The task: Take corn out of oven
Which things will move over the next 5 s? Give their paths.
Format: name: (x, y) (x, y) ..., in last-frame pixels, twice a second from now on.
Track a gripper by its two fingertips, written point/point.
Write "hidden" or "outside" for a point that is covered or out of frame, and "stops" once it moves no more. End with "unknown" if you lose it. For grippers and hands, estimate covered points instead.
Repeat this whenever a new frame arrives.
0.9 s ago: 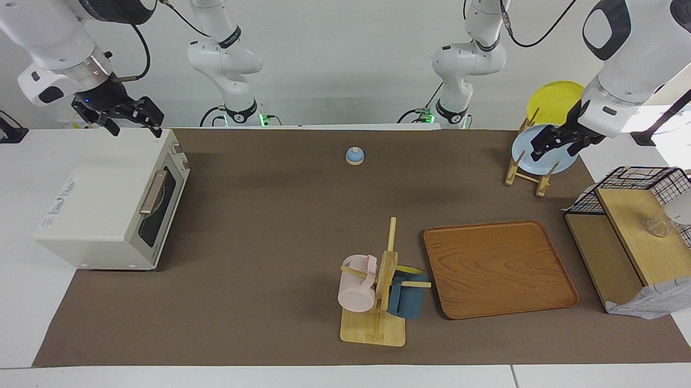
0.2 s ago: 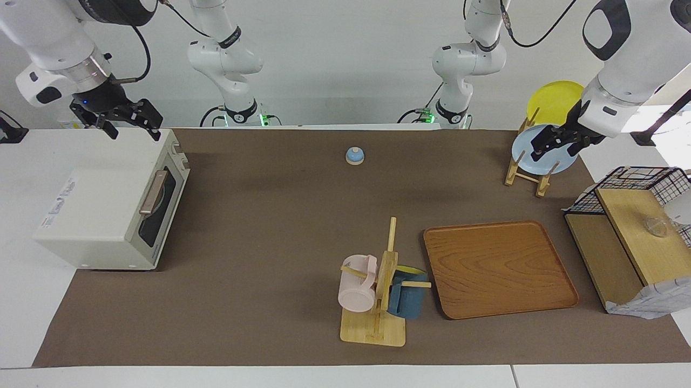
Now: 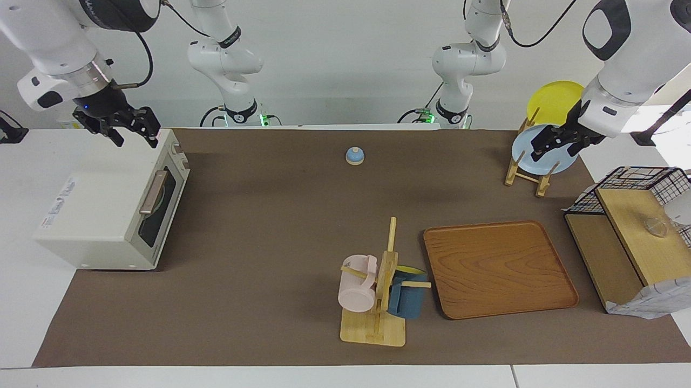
toaster oven door: (161, 206) (161, 206) (161, 206) (161, 206) (181, 212) (196, 223) stops
light green plate: hidden hidden hidden hidden (149, 204) (160, 204) (160, 204) (162, 207) (176, 207) (221, 207) (301, 213)
yellow corn cob: hidden hidden hidden hidden (146, 202) (161, 199) (161, 200) (163, 204) (178, 203) (219, 202) (298, 209)
robot's right gripper: (124, 147)/(153, 148) (145, 178)/(145, 178) (152, 190)/(152, 190) (157, 195)/(157, 195) (199, 209)/(200, 209) (223, 234)/(223, 234) (206, 223)/(225, 225) (187, 208)/(207, 212) (188, 210)/(200, 212) (221, 204)/(222, 204) (344, 218)/(345, 218)

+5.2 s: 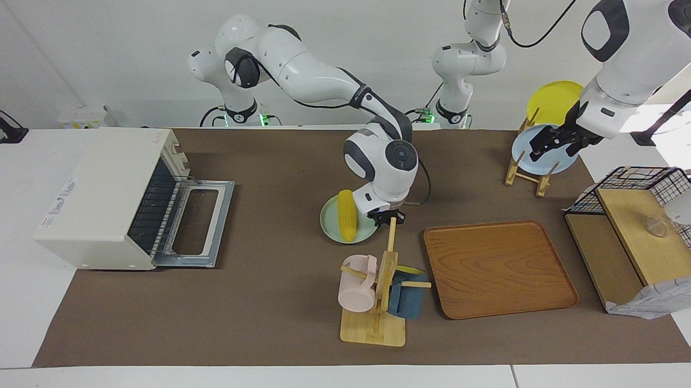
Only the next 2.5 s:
toaster oven door: (197, 223) (197, 223) (197, 223) (196, 223) (195, 221) (174, 210)
yellow corn cob: (347, 216) (353, 217) (353, 217) (372, 223) (427, 242) (480, 255)
robot's left gripper: (535, 158)/(570, 153) (507, 177)/(539, 173) (358, 204)/(386, 201) (345, 221)/(363, 219) (412, 240)/(430, 237) (484, 255)/(502, 254)
robot's right gripper: (376, 225)/(377, 226) (363, 219)/(379, 225) (263, 231)/(266, 232) (233, 230)/(234, 230) (224, 228)/(224, 228) (188, 207)/(189, 207)

